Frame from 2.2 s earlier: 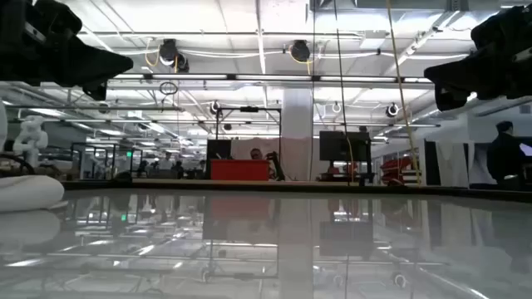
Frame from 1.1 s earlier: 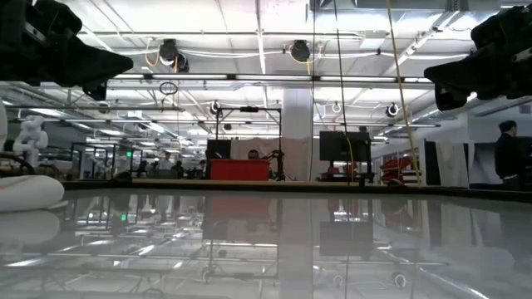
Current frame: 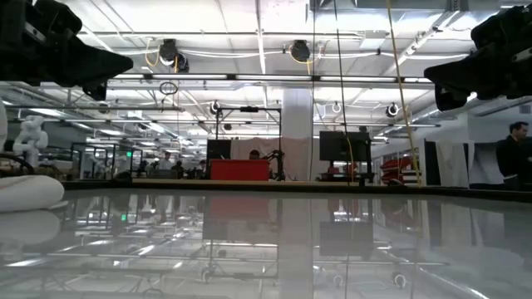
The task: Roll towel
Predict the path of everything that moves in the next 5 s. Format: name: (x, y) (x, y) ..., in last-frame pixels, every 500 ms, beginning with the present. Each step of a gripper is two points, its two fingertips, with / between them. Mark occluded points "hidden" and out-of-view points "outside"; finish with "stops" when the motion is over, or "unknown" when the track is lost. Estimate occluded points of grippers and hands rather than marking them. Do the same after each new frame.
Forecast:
robot's left gripper: (131, 66)/(129, 64) (131, 66)/(129, 64) (131, 66)/(130, 64) (124, 23)/(124, 23) outside outside outside outside (139, 18)/(138, 14) (40, 46)/outside outside
robot's right gripper: (426, 73)/(426, 73) (426, 73)/(426, 73) (426, 73)/(426, 73) (426, 72)/(426, 72) (425, 79)/(425, 79) (424, 87)/(424, 87) (425, 81)/(425, 81) outside (367, 5)/(367, 5) (336, 59)/(336, 59) (325, 85)/(325, 85)

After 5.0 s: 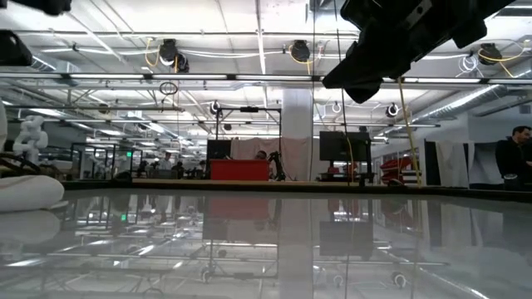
white towel with red checks: (28, 194) (75, 165) (130, 135) (205, 101) (212, 96) (215, 100) (215, 103) (220, 115) (234, 131) (248, 148) (256, 158)
robot's left gripper: outside outside (161, 53)/(161, 52) outside outside outside outside outside (227, 51)/(234, 42) (242, 100)/(252, 87) (253, 118)/(257, 110)
robot's right gripper: (325, 85)/(325, 85) (328, 94)/(328, 94) (313, 89)/(313, 89) (299, 85)/(300, 88) (331, 30)/(336, 35) (335, 46)/(341, 50) (335, 70)/(335, 70) (360, 44)/(360, 44) (386, 65)/(386, 65) (385, 71)/(385, 71) (384, 71)/(384, 71)

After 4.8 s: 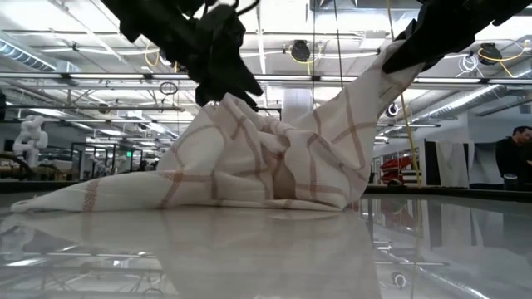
white towel with red checks: (256, 158) (256, 158) (256, 158) (256, 158) (251, 137) (277, 126) (322, 120) (320, 149) (320, 154) (336, 145) (344, 140)
robot's left gripper: (255, 107)/(260, 95) (254, 114)/(256, 111) (240, 125)/(250, 114) (253, 122)/(254, 120) (248, 14)/(249, 13) outside outside outside (160, 21)/(159, 19) (167, 50)/(168, 44) outside
robot's right gripper: (384, 71)/(384, 71) (385, 71)/(384, 71) (384, 70)/(384, 70) (384, 70)/(384, 70) (376, 69)/(376, 69) outside outside (520, 9)/(520, 9) outside outside outside

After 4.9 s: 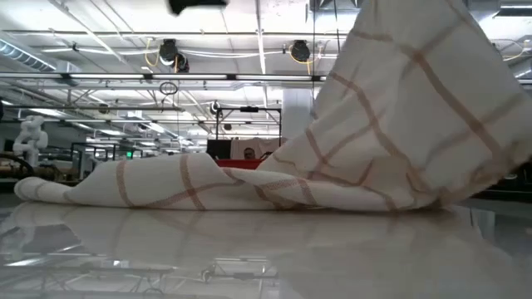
white towel with red checks: (345, 137) (341, 151) (341, 158) (349, 159) (353, 159) (353, 160) (353, 161) (353, 162) (350, 154) (342, 153) (332, 168)
robot's left gripper: outside outside (327, 40)/(327, 20) (322, 85)/(321, 69) (364, 65)/(368, 56) (320, 141)/(315, 140) (315, 137)/(314, 137) (303, 184)/(301, 187) (266, 53)/(266, 52) outside (252, 105)/(248, 106)
robot's right gripper: outside outside outside outside outside outside outside outside (419, 6)/(416, 8) outside outside

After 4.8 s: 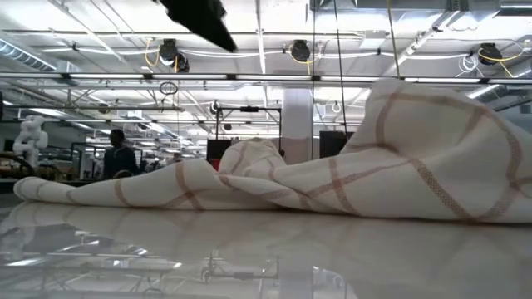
white towel with red checks: (337, 170) (326, 163) (316, 157) (303, 145) (298, 135) (296, 122) (288, 106) (282, 99) (285, 99) (303, 108) (347, 135)
robot's left gripper: (238, 52)/(235, 51) (251, 153)/(243, 149) (246, 129)/(246, 129) (235, 16)/(234, 16) (220, 15)/(220, 15) (240, 10)/(239, 10) outside outside outside outside (206, 99)/(209, 103)
robot's right gripper: outside outside (376, 16)/(375, 18) (295, 49)/(293, 62) (295, 69)/(288, 78) outside outside outside outside outside outside

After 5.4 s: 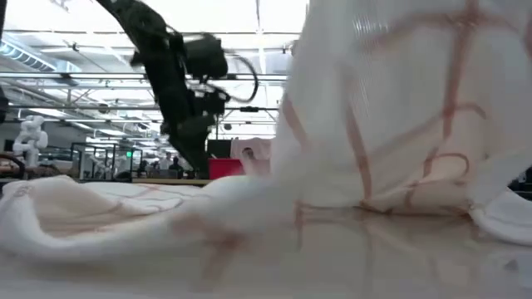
white towel with red checks: (341, 145) (303, 208) (299, 208) (271, 190) (243, 173) (225, 163) (222, 164) (259, 170) (270, 168) (283, 170) (278, 179)
robot's left gripper: (195, 168)/(203, 171) (206, 185)/(213, 188) (209, 192)/(209, 192) (212, 121)/(213, 121) (203, 47)/(203, 47) (202, 42)/(202, 43) (200, 45)/(200, 45) (193, 41)/(193, 41) (194, 47)/(194, 47) stops
robot's right gripper: outside (381, 32)/(366, 37) (339, 54)/(337, 44) (284, 148)/(286, 138) (300, 117)/(300, 118) (377, 171)/(372, 174) (386, 218)/(385, 217) (506, 190)/(505, 191) outside (451, 138)/(450, 138) outside

